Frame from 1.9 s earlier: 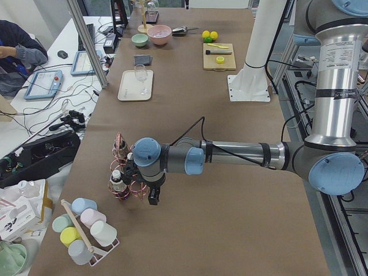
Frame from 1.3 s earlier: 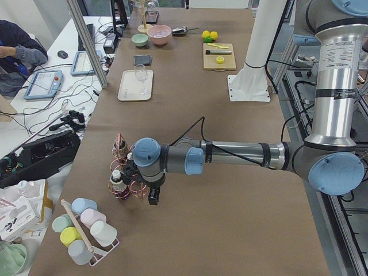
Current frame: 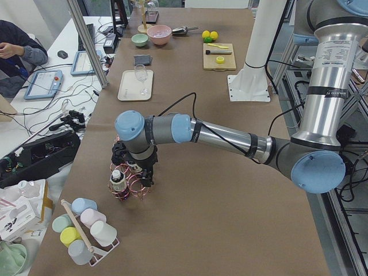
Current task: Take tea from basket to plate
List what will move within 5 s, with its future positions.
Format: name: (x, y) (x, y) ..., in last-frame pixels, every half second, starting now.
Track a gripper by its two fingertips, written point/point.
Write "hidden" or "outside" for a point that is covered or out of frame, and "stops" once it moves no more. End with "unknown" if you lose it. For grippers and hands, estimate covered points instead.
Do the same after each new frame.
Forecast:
copper wire basket: (130, 170) (130, 170) (130, 170) (130, 170) (130, 170) (130, 170) (130, 170) (130, 170) (131, 170) (134, 164) (139, 157)
tea bottle with white cap: hidden hidden (121, 152) (121, 152) (121, 152) (121, 152) (121, 152) (121, 152) (121, 153) (122, 148) (122, 143)
tea bottle with white cap: (119, 184) (119, 184) (119, 184) (119, 184) (119, 184) (119, 184) (119, 184) (119, 184) (120, 184) (124, 180) (129, 175)
tea bottle with white cap: (136, 165) (136, 165) (136, 165) (136, 165) (136, 165) (136, 165) (136, 165) (137, 165) (137, 165) (141, 159) (145, 152)
robot's left gripper: (151, 184)/(156, 163) (131, 170)/(144, 153) (120, 159)/(141, 148) (109, 159)/(132, 151) (101, 152)/(123, 144) (107, 147)/(126, 141) (116, 143)/(132, 139) (119, 145)/(135, 142) (121, 147)/(132, 145) (123, 146)/(128, 145) (119, 137)/(124, 136)
robot's right gripper: (185, 9)/(184, 4) (185, 10)/(183, 6) (186, 12)/(181, 8) (185, 12)/(179, 8) stops

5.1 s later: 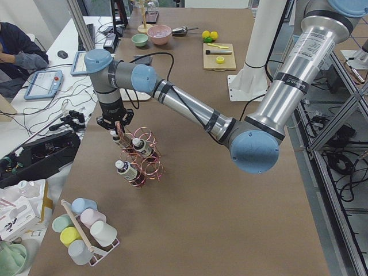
copper wire basket: (140, 156) (138, 144) (135, 133) (137, 120) (148, 107) (159, 93) (163, 87) (168, 84) (175, 81) (176, 77) (177, 73)
tea bottle with white cap: (122, 142) (124, 129) (126, 116) (130, 104) (139, 90) (147, 77) (151, 72) (156, 69) (163, 68) (165, 64) (167, 60)
tea bottle with white cap: (131, 174) (126, 159) (121, 144) (122, 129) (136, 117) (149, 104) (155, 98) (161, 93) (167, 88) (169, 85) (171, 81)
tea bottle with white cap: (145, 150) (144, 139) (142, 129) (144, 117) (154, 103) (164, 89) (168, 83) (173, 79) (180, 77) (182, 73) (183, 70)
robot's left gripper: (118, 134)/(123, 133) (119, 118)/(124, 117) (123, 102)/(128, 102) (132, 84)/(137, 85) (142, 76)/(147, 76) (152, 66)/(157, 65) (160, 60)/(164, 60) (167, 57)/(171, 56) (170, 52)/(174, 52) (175, 49)/(179, 49) (178, 47)/(182, 47)
robot's right gripper: (180, 11)/(177, 6) (180, 10)/(177, 5) (180, 7)/(178, 2) (181, 6)/(179, 0) (181, 5)/outside (181, 5)/outside (182, 5)/outside (184, 3)/outside (184, 2)/outside (182, 2)/outside (178, 3)/outside

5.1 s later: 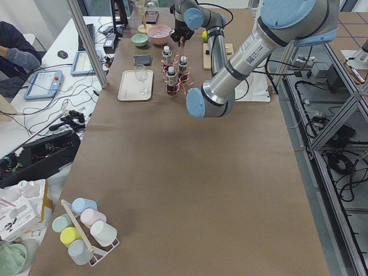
copper wire basket: (177, 72) (197, 71) (193, 71) (191, 71) stops
tea bottle with white cap: (167, 59) (186, 64) (184, 61) stops
tea bottle with white cap: (171, 81) (188, 81) stops
tea bottle with white cap: (183, 69) (201, 69) (199, 69) stops
robot's left gripper: (179, 47)/(183, 47) (185, 46)/(189, 46) (191, 48)/(195, 47) stops
robot's right gripper: (177, 4)/outside (176, 8)/(177, 3) (177, 13)/(178, 8) (177, 16)/(179, 12) (175, 23)/(177, 19) (171, 30)/(175, 26) (168, 38)/(173, 33) (171, 48)/(176, 41) (175, 53)/(179, 45) (178, 54)/(182, 47) (181, 57)/(185, 49)

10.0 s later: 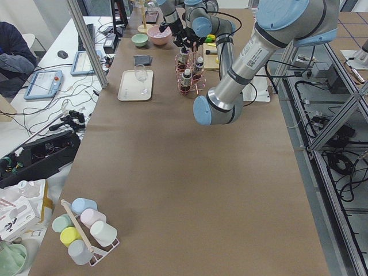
copper wire basket: (190, 72) (190, 73) (190, 73) (190, 73) (190, 73) (190, 74) (190, 74) (190, 75) (187, 75) (178, 86) (167, 103)
tea bottle with white cap: (183, 58) (182, 57) (182, 55) (182, 53) (180, 50) (178, 47) (174, 42) (167, 36) (161, 35) (152, 40) (144, 46)
tea bottle with white cap: (186, 82) (186, 82) (186, 82) (186, 82) (186, 82) (186, 83) (186, 83) (186, 84) (183, 85) (172, 97) (159, 114)
tea bottle with white cap: (198, 69) (198, 69) (198, 69) (198, 69) (198, 69) (198, 69) (198, 70) (197, 72) (194, 73) (186, 84) (176, 102)
robot's left gripper: (193, 52)/(197, 51) (193, 52)/(196, 51) (193, 53)/(196, 52) (193, 53)/(197, 52) (193, 53)/(197, 52) (192, 52)/(196, 51) (192, 52)/(196, 51) (191, 52)/(195, 51) (187, 51)/(191, 51) (176, 60)/(180, 60) (163, 74)/(167, 74)
robot's right gripper: (186, 53)/(189, 50) (184, 51)/(187, 48) (183, 49)/(185, 46) (183, 48)/(186, 45) (182, 44)/(185, 41) (180, 38)/(183, 36) (175, 29)/(178, 27) (169, 23)/(172, 21) (165, 23)/(167, 22) (155, 28)/(156, 26) (143, 34)/(144, 32)

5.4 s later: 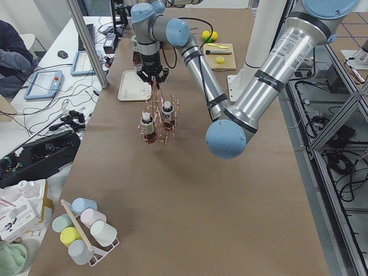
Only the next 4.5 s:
copper wire basket: (159, 116) (146, 134) (136, 150) (131, 156) (126, 161) (121, 164) stops
tea bottle with white cap: (137, 51) hidden hidden hidden hidden (132, 65) (133, 64) (135, 64) stops
tea bottle with white cap: (148, 128) (135, 147) (125, 165) (119, 172) (112, 177) (106, 180) (105, 178) stops
tea bottle with white cap: (168, 116) (155, 132) (145, 147) (139, 154) (134, 159) (129, 164) (130, 162) stops
robot's left gripper: (153, 90)/(158, 90) (137, 109)/(142, 109) (124, 124)/(129, 123) (112, 136)/(117, 136) (104, 145)/(110, 144) (104, 147)/(109, 146) (97, 142)/(114, 139) (94, 140)/(115, 132) (95, 142)/(109, 126) (109, 159)/(116, 140)
robot's right gripper: (141, 39)/(141, 37) (137, 44)/(138, 42) (137, 50)/(137, 47) (139, 54)/(139, 51) (139, 55)/(138, 52) (138, 55)/(137, 51) (138, 55)/(137, 48) (133, 43)/(133, 37) (139, 25)/(138, 18) (162, 16)/(160, 10)

